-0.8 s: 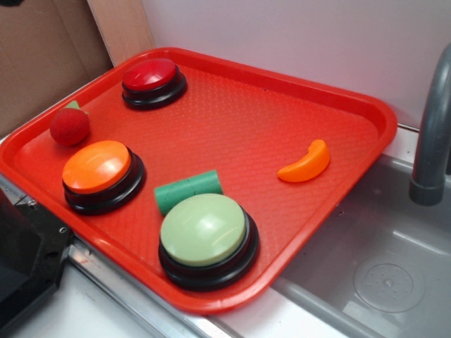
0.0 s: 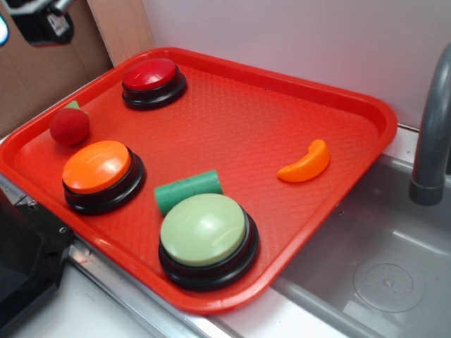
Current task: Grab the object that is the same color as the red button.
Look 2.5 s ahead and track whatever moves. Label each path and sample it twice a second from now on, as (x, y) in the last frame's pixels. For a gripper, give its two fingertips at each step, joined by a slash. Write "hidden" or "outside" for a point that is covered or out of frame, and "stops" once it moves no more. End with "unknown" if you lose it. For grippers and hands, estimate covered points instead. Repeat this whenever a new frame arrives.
red toy strawberry: (70, 125) (70, 125) (66, 123) (64, 104) (66, 76) (68, 54)
robot's right gripper: (9, 53)/(61, 51) (19, 114)/(74, 104) (44, 143)/(93, 134) (56, 148)/(92, 141) (62, 130)/(89, 126) (81, 68)/(107, 68)

